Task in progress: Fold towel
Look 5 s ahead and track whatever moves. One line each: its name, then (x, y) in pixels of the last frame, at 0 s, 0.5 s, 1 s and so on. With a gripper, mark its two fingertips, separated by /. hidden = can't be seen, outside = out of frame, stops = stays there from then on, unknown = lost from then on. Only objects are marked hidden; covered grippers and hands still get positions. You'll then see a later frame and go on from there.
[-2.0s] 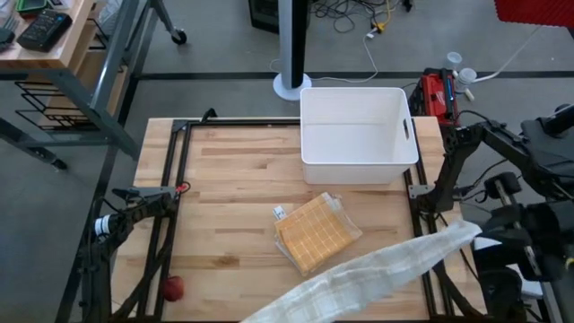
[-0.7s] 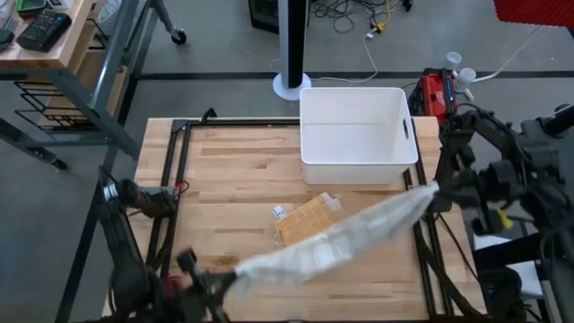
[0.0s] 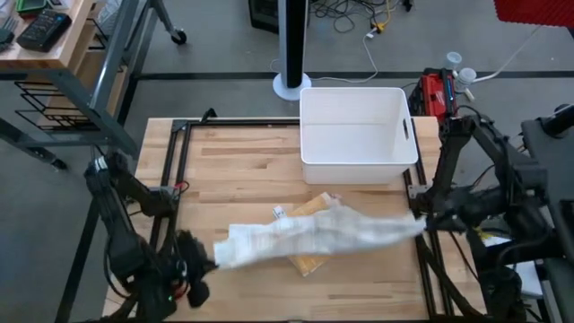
white plaid towel: (318, 234) (321, 254) (322, 255) (324, 255) (325, 257) (327, 264) (330, 271) stops
orange cloth in plastic wrap: (316, 233) (316, 233) (316, 234) (316, 234) (317, 235) (317, 241) (317, 247) stops
robot's left gripper: (219, 267)/(219, 267) (216, 304)/(216, 304) (218, 315)/(220, 317) (246, 283)/(247, 284) (266, 261)/(267, 263) (267, 281)/(268, 282) (259, 301)/(260, 303) (249, 315)/(250, 317) (258, 301)/(259, 302) (261, 294)/(262, 296) (257, 289)/(258, 291)
robot's right gripper: (424, 230)/(424, 230) (446, 248)/(446, 248) (462, 273)/(462, 272) (424, 251)/(423, 245) (398, 248)/(398, 248) (385, 260)/(385, 260) (391, 299)/(391, 299) (393, 301)/(393, 301) (385, 253)/(385, 252) (389, 255)/(388, 247) (390, 258)/(390, 257)

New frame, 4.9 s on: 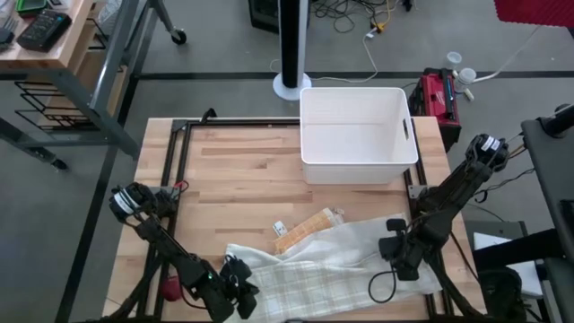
white plaid towel: (330, 273) (330, 273) (330, 273) (330, 273) (328, 272) (326, 271) (326, 271) (325, 271) (322, 270) stops
robot's left gripper: (257, 289)/(258, 291) (257, 289)/(258, 291) (258, 288)/(259, 289) (268, 300)/(269, 302) (279, 273)/(280, 276) (279, 266)/(282, 277) (266, 282)/(268, 292) (249, 301)/(249, 301) (245, 297)/(245, 298) (239, 272)/(239, 272) (239, 263)/(240, 264)
robot's right gripper: (390, 257)/(390, 256) (389, 259)/(389, 259) (390, 258)/(389, 253) (392, 258)/(392, 258) (413, 273)/(413, 273) (416, 274)/(416, 274) (419, 276)/(419, 276) (424, 276)/(424, 276) (422, 253)/(422, 253) (412, 235)/(412, 235) (402, 218)/(402, 218)

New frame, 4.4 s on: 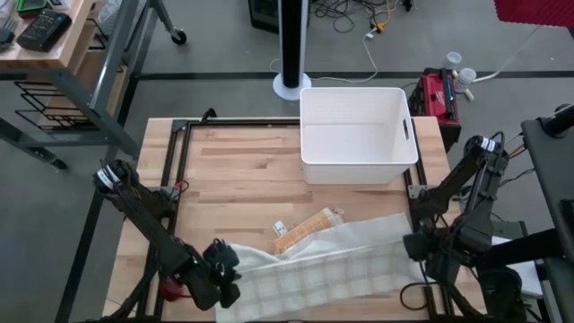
white plaid towel: (320, 270) (319, 269) (318, 268) (317, 266) (320, 276) (323, 286) (311, 281) (303, 279) stops
orange cloth in plastic wrap: (317, 248) (317, 248) (317, 248) (317, 248) (315, 255) (314, 263) (306, 260) stops
robot's left gripper: (239, 276)/(239, 276) (240, 264)/(240, 264) (231, 258)/(234, 262) (232, 290)/(235, 295) (245, 289)/(247, 291) (232, 309)/(233, 311) (223, 298)/(225, 299) (217, 279)/(219, 281) (274, 279)/(275, 281) (336, 271)/(337, 273) (365, 279)/(365, 282)
robot's right gripper: (415, 237)/(415, 237) (405, 221)/(405, 221) (402, 217)/(402, 211) (406, 252)/(405, 244) (396, 256)/(395, 253) (397, 295)/(397, 295) (395, 275)/(395, 275) (386, 268)/(385, 266) (399, 286)/(394, 277) (405, 276)/(399, 266) (400, 253)/(394, 242)

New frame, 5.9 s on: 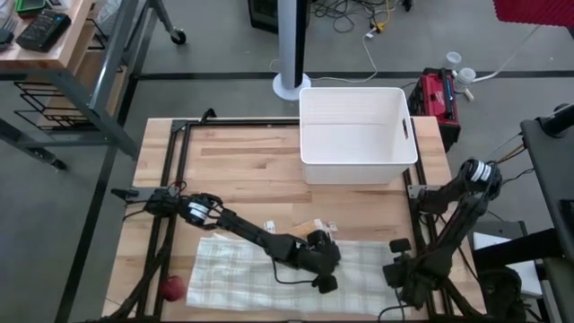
white plaid towel: (301, 278) (295, 265) (289, 259) (287, 259) (287, 260) (287, 261) (285, 261) stops
orange cloth in plastic wrap: (302, 255) (293, 244) (286, 240) (284, 241) (285, 241) (285, 241) (285, 242) stops
robot's left gripper: (336, 261)/(337, 263) (324, 234)/(325, 236) (318, 237)/(319, 239) (318, 240)/(319, 242) (318, 241)/(319, 243) (319, 241)/(320, 243) (319, 241)/(320, 243) (320, 239)/(321, 241) (344, 251)/(345, 253) (346, 244)/(346, 246) (340, 248)/(341, 250)
robot's right gripper: (398, 273)/(397, 269) (379, 236)/(379, 235) (389, 235)/(392, 226) (378, 233)/(386, 220) (372, 238)/(380, 226) (365, 244)/(372, 234) (358, 236)/(359, 235) (362, 236)/(362, 236) (358, 237)/(358, 237) (357, 239)/(358, 237) (376, 240)/(381, 228)

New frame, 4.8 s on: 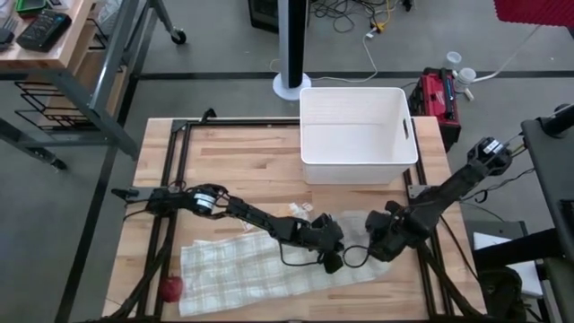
white plaid towel: (283, 264) (281, 266) (280, 268) (279, 268) (278, 268) (278, 268) (281, 264) (286, 257) (279, 257) (274, 252) (281, 242)
orange cloth in plastic wrap: (282, 243) (280, 245) (279, 246) (279, 246) (279, 246) (279, 246) (280, 245) (283, 244) (284, 242) (299, 234) (317, 226)
robot's left gripper: (342, 248)/(342, 249) (336, 252)/(336, 254) (334, 255)/(335, 257) (337, 253)/(337, 255) (338, 252)/(339, 254) (339, 251)/(339, 253) (307, 249)/(307, 251) (269, 277)/(270, 279) (256, 269)/(257, 272) (276, 253)/(277, 255) (289, 241)/(290, 243)
robot's right gripper: (372, 235)/(375, 227) (378, 246)/(386, 233) (365, 256)/(372, 248) (359, 254)/(365, 250) (349, 260)/(355, 253) (346, 257)/(346, 256) (359, 233)/(359, 233) (357, 222)/(357, 222) (338, 234)/(338, 233) (323, 241)/(323, 240) (321, 236)/(321, 235)

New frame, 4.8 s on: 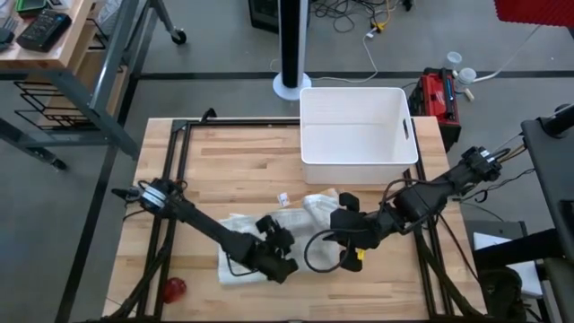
white plaid towel: (283, 242) (279, 241) (274, 241) (270, 243) stops
robot's left gripper: (291, 237)/(292, 239) (266, 248)/(267, 250) (251, 257)/(252, 259) (248, 261)/(249, 264) (236, 275)/(237, 278) (235, 274)/(236, 277) (237, 270)/(238, 273) (245, 266)/(246, 268) (257, 262)/(258, 265) (260, 252)/(261, 262) (260, 261)/(259, 271)
robot's right gripper: (324, 237)/(324, 236) (309, 234)/(309, 233) (279, 233)/(279, 233) (259, 239)/(259, 238) (249, 247)/(249, 246) (247, 254)/(247, 245) (246, 264)/(244, 247) (264, 262)/(259, 246) (297, 254)/(293, 241) (321, 245)/(316, 229) (336, 242)/(332, 224)

